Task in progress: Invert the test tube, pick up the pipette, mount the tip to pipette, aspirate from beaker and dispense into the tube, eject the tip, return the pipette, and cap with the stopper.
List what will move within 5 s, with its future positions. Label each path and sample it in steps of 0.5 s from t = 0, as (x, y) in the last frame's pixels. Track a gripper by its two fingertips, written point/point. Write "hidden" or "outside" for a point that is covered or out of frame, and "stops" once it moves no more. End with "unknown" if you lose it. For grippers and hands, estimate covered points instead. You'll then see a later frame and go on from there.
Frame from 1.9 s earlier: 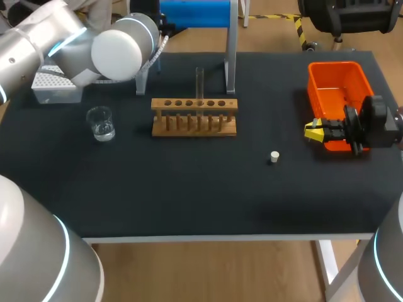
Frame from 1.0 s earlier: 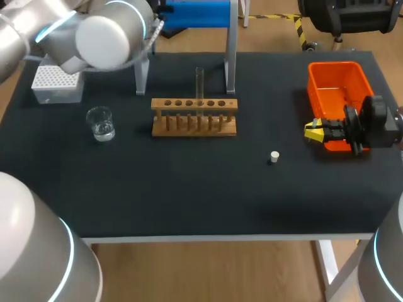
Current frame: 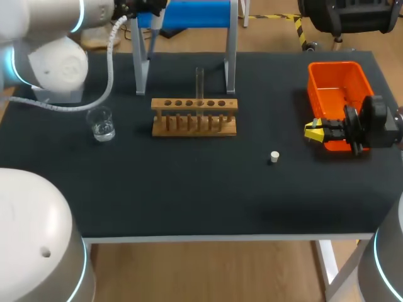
white and blue pipette: (159, 15) (164, 12) (169, 9) (167, 14) (166, 19) (170, 26) (175, 35) (184, 39) (186, 40) (179, 38) (177, 37)
robot's left gripper: outside outside outside outside/(179, 4) (177, 4)/(175, 11) (182, 12)/(181, 19) (184, 19)/(186, 27) (187, 18)/(193, 27) (190, 21)/(196, 29) (185, 19)/(189, 28) (183, 19)/(187, 28)

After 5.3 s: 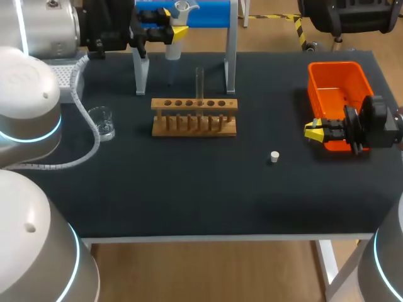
white and blue pipette: (176, 36) (178, 38) (171, 47) (167, 55) (176, 56) (187, 57) (188, 61) (187, 63) stops
translucent blue pipette tip: (312, 130) (312, 130) (312, 130) (312, 130) (312, 130) (312, 130) (312, 130) (312, 130) (312, 130) (299, 129) (268, 130)
robot's left gripper: (183, 19)/(187, 27) (186, 20)/(189, 29) (178, 27)/(181, 36) (172, 39)/(174, 48) (183, 39)/(185, 48) (195, 40)/(197, 49) (197, 46)/(198, 54) (196, 49)/(196, 57) stops
robot's right gripper: (303, 132)/(302, 130) (303, 132)/(302, 130) (303, 132)/(302, 130) (303, 132)/(302, 130) (303, 132)/(302, 130) (303, 132)/(302, 130) (303, 132)/(302, 130) (303, 132)/(302, 130) (303, 132)/(302, 130) (295, 132)/(295, 130) (259, 133)/(259, 131)

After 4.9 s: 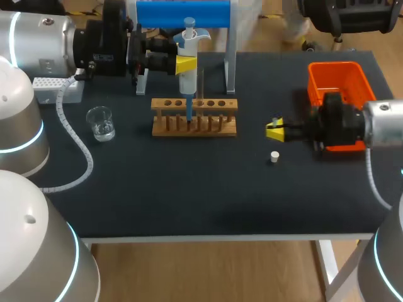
translucent blue pipette tip: (273, 129) (247, 135) (233, 143) (231, 143) (222, 141) (206, 137) (193, 132) (189, 129) (189, 127) (189, 129) (189, 131)
robot's right gripper: (265, 132)/(265, 130) (238, 138)/(238, 136) (223, 146)/(222, 144) (222, 145)/(222, 144) (214, 146)/(214, 144) (195, 140)/(195, 138) (183, 135)/(183, 133) (178, 130)/(178, 129) stops

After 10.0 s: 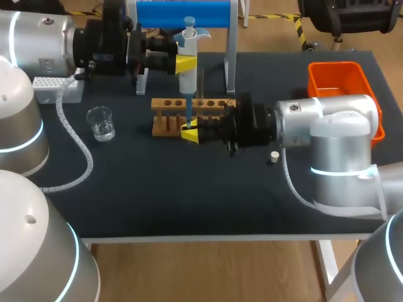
white and blue pipette: (188, 65) (188, 62) (188, 63) (188, 65) (188, 65) (188, 65) (188, 65) (168, 53) (133, 44) (112, 45) (101, 51)
translucent blue pipette tip: (189, 131) (189, 129) (188, 127) (188, 129) (188, 130) (188, 130) (188, 130) (169, 116) (140, 103) (121, 101) (112, 105)
robot's left gripper: (196, 50)/(197, 59) (196, 48)/(197, 57) (197, 45)/(197, 54) (196, 50)/(197, 59) (196, 50)/(197, 59) (196, 50)/(197, 59) (196, 50)/(197, 59) (176, 38)/(176, 47) (138, 30)/(139, 39) (114, 27)/(115, 36) (105, 37)/(106, 45)
robot's right gripper: (179, 133)/(179, 131) (178, 131)/(178, 129) (179, 127)/(179, 125) (183, 145)/(183, 124) (205, 157)/(207, 131) (215, 159)/(216, 132) stops

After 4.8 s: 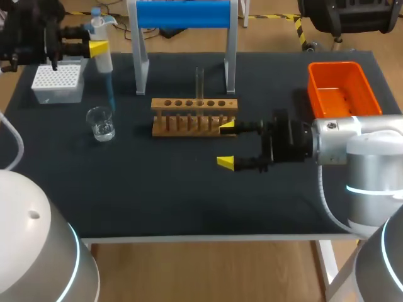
white and blue pipette: (102, 50) (100, 52) (99, 52) (99, 52) (99, 52) (99, 52) (99, 52) (99, 52) (86, 53) (82, 53) (82, 54)
translucent blue pipette tip: (112, 104) (111, 106) (111, 106) (111, 106) (111, 106) (111, 106) (111, 106) (111, 106) (96, 103) stops
robot's left gripper: (106, 35)/(108, 43) (104, 38)/(105, 45) (104, 37)/(105, 45) (104, 37)/(105, 45) (104, 37)/(105, 45) (104, 37)/(105, 45) (104, 37)/(105, 45) (103, 37)/(104, 45) (89, 38)/(91, 46) (85, 39)/(86, 46) (85, 41)/(86, 48)
robot's right gripper: (215, 159)/(216, 132) (215, 159)/(216, 132) (215, 162)/(216, 135) (200, 169)/(205, 140) (178, 158)/(186, 130) (156, 154)/(167, 127) (140, 153)/(152, 127) (137, 154)/(150, 127) stops

